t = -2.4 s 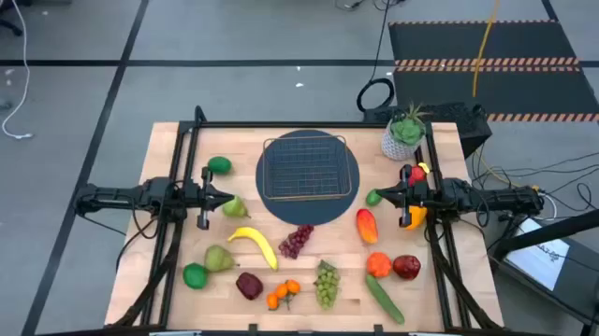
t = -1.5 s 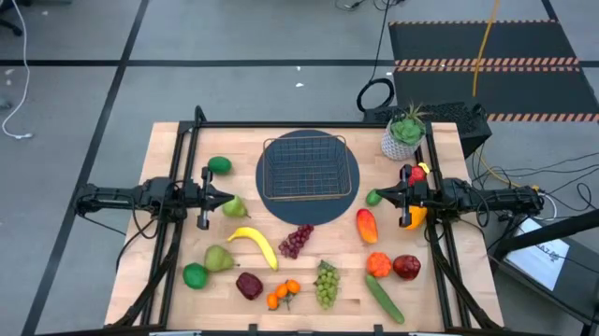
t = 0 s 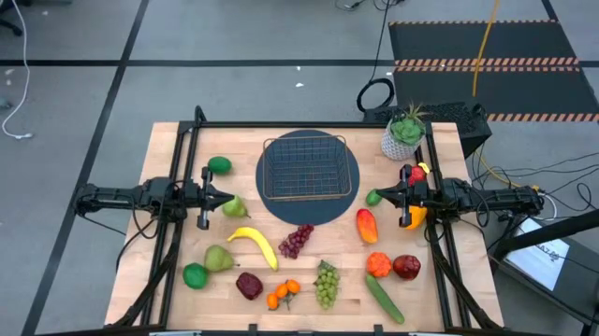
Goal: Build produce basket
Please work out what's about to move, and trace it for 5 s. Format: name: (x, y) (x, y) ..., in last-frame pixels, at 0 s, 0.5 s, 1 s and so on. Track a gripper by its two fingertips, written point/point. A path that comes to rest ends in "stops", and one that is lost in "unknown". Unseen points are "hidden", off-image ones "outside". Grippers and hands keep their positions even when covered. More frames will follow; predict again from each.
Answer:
robot's right gripper: (375, 193)/(375, 193) (375, 194)/(375, 194) (375, 193)/(375, 193) (375, 194)/(375, 194) (375, 193)/(375, 193) (375, 193)/(375, 193) (375, 193)/(375, 193) (375, 194)/(375, 193) (383, 182)/(383, 182) (388, 162)/(388, 162) (387, 167)/(387, 167)

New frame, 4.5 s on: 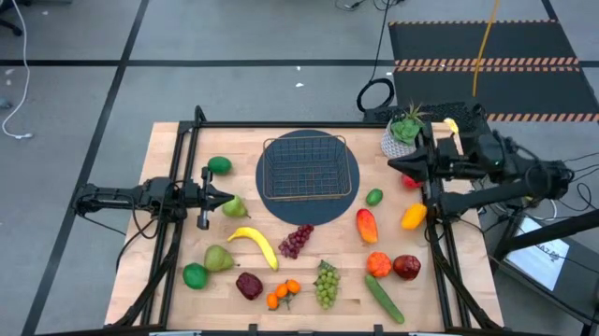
robot's left gripper: (234, 198)/(234, 199) (234, 198)/(234, 199) (234, 198)/(234, 199) (234, 198)/(234, 199) (234, 198)/(234, 199) (234, 198)/(234, 199) (233, 197)/(233, 198) (230, 190)/(230, 192) (214, 162)/(214, 162) (231, 141)/(231, 142) (264, 161)/(264, 162)
robot's right gripper: (388, 162)/(388, 162) (387, 167)/(387, 167) (389, 178)/(389, 178) (379, 184)/(379, 184) (369, 188)/(369, 188) (359, 191)/(359, 191) stops

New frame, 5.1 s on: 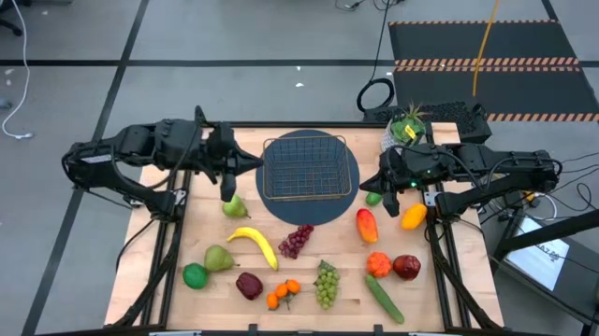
red apple: (406, 267) (406, 267) (406, 267) (406, 267) (406, 267) (406, 267) (406, 267) (406, 267) (405, 267) (408, 280) (397, 273)
robot's left gripper: (265, 162)/(265, 163) (265, 163)/(265, 164) (264, 185)/(264, 186) (267, 188)/(268, 189) (276, 194)/(276, 195) (280, 197)/(281, 197) stops
robot's right gripper: (360, 187)/(360, 187) (362, 203)/(362, 203) (364, 229)/(364, 229) (380, 249)/(381, 248) (391, 252)/(394, 241) (405, 265)/(405, 244) (406, 272)/(407, 249) (409, 275)/(411, 253) (408, 274)/(410, 255) (412, 286)/(417, 272) (397, 284)/(407, 276)

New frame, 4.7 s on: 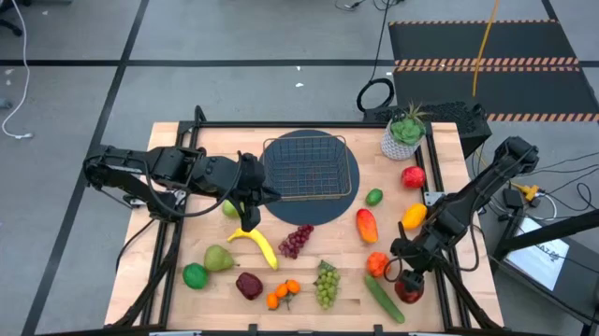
red apple: (409, 288) (387, 260) (365, 231) (355, 203) (355, 189) (354, 189) (355, 189) (354, 189) (352, 182) (340, 160) (316, 147)
robot's left gripper: (281, 195)/(281, 197) (281, 197)/(281, 199) (282, 199)/(282, 202) (300, 172)/(303, 189) (328, 179)/(328, 190) (336, 174)/(336, 182) (340, 177)/(339, 185) (340, 181)/(339, 184) (338, 174)/(338, 174) (324, 145)/(324, 145) (303, 137)/(303, 137)
robot's right gripper: (409, 292)/(416, 280) (381, 273)/(390, 268) (362, 238)/(362, 234) (367, 202)/(361, 194) (364, 197)/(357, 187) (363, 197)/(357, 187) (363, 197)/(357, 186) (363, 197)/(357, 186) (363, 193)/(358, 182) (360, 191)/(359, 179) (361, 195)/(364, 188)

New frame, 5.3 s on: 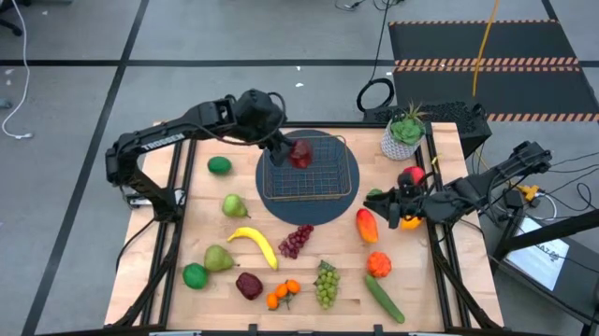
red apple: (299, 154) (299, 161) (295, 164) (289, 166) (285, 175) (284, 185) stops
robot's left gripper: (292, 144)/(292, 144) (290, 155)/(290, 155) (291, 162)/(291, 162) (284, 157)/(284, 157) (279, 154)/(281, 156) (279, 154)/(281, 156) (257, 189)/(258, 192) (246, 228)/(246, 232) (246, 235)/(247, 239) (240, 250)/(241, 260) (248, 265)/(246, 284)
robot's right gripper: (364, 204)/(367, 199) (382, 224)/(382, 224) (390, 224)/(390, 224) (387, 219)/(387, 218) (385, 218)/(385, 217) (385, 218)/(385, 218) (385, 218)/(385, 218) (380, 220)/(380, 220) (376, 221)/(376, 221) stops

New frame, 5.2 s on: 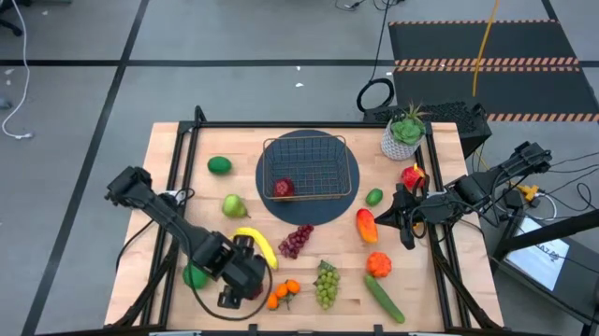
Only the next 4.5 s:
dark purple-red apple: (249, 286) hidden hidden hidden hidden hidden hidden (318, 220) (329, 201) (348, 170)
robot's left gripper: (250, 267)/(245, 290) (254, 271)/(245, 295) (252, 273)/(242, 296) (253, 274)/(244, 293) (259, 275)/(253, 294) (275, 261)/(273, 281) (300, 233)/(302, 253) (313, 207)/(318, 228) (323, 196)/(329, 217) (342, 163)/(352, 179)

